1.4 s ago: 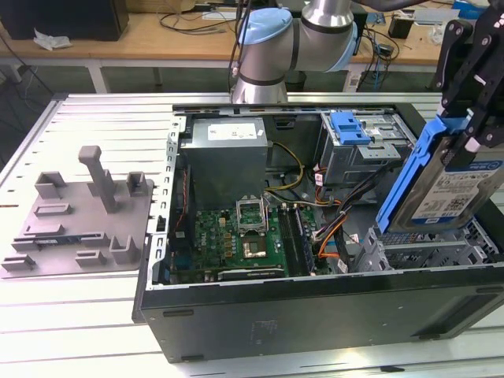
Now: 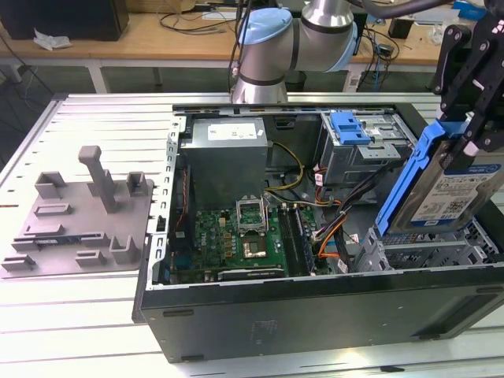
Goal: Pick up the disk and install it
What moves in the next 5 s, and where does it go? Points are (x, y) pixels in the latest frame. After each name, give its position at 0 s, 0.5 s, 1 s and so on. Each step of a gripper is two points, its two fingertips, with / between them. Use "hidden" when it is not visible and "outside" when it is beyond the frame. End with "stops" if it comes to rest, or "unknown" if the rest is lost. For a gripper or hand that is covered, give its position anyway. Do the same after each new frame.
gripper: (436, 151)/(450, 170) (436, 152)/(449, 171) (435, 154)/(449, 173) (442, 159)/(455, 178) (445, 152)/(459, 171) (445, 147)/(459, 166) (445, 147)/(459, 166) (445, 146)/(459, 165) (446, 147)/(460, 166) (443, 147)/(458, 166) (442, 146)/(456, 165)

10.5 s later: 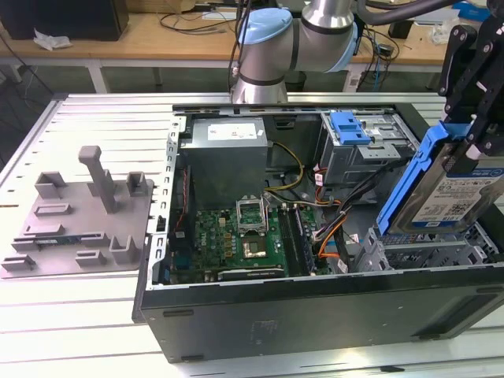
hard disk in blue caddy: (452, 180) (452, 180) (452, 181) (451, 183) (450, 185) (449, 186) (448, 189) (447, 192) (445, 195) stops
gripper: (440, 153)/(453, 172) (440, 153)/(453, 173) (440, 153)/(453, 173) (441, 154)/(453, 174) (440, 156)/(453, 176) (439, 159)/(451, 178) (437, 161)/(449, 181) (435, 164)/(447, 183) (433, 168)/(444, 187) (431, 171)/(442, 191) (429, 174)/(440, 193)

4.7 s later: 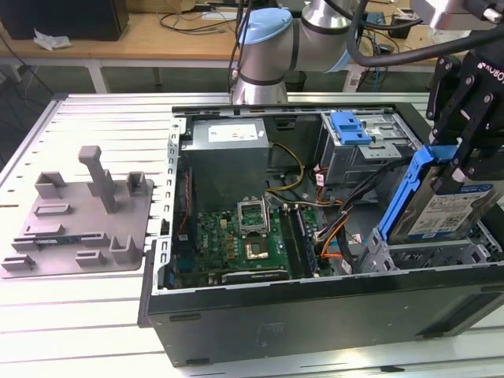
hard disk in blue caddy: (445, 198) (445, 199) (445, 199) (445, 199) (445, 199) (444, 200) (443, 202) (442, 204) (440, 207) (438, 210) (436, 213)
gripper: (430, 172)/(441, 192) (429, 174)/(440, 193) (430, 173)/(441, 192) (430, 173)/(441, 192) (430, 173)/(441, 192) (429, 174)/(440, 194) (428, 176)/(439, 196) (426, 178)/(437, 198) (425, 181)/(435, 201) (423, 184)/(434, 203) (421, 187)/(432, 206)

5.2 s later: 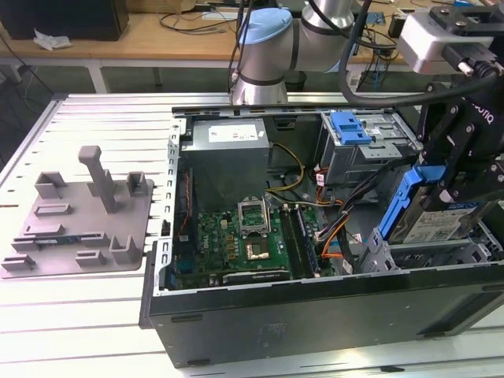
hard disk in blue caddy: (435, 214) (427, 226) (420, 238) (412, 250) (406, 259) stops
gripper: (421, 188)/(431, 207) (420, 189)/(430, 209) (419, 190)/(429, 209) (419, 191)/(429, 210) (418, 188)/(431, 212) (418, 188)/(431, 212) (418, 188)/(431, 212) (418, 188)/(431, 212) (418, 188)/(431, 212) (419, 189)/(432, 214) (414, 181)/(428, 201)

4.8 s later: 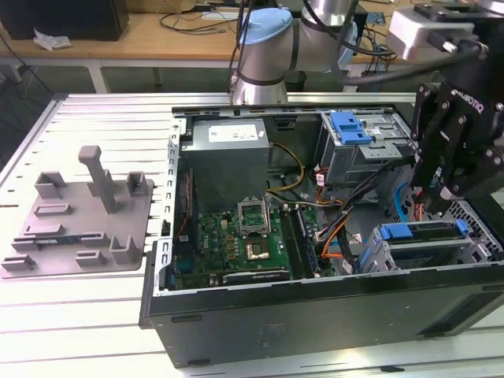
gripper: (417, 186)/(432, 208) (408, 170)/(422, 189) (400, 158)/(413, 173) (400, 156)/(407, 165) (412, 155)/(419, 164) (429, 155)/(437, 164) (449, 156)/(458, 164) (462, 160)/(472, 168) (467, 164)/(477, 171) (470, 167)/(479, 175) (468, 171)/(476, 179)

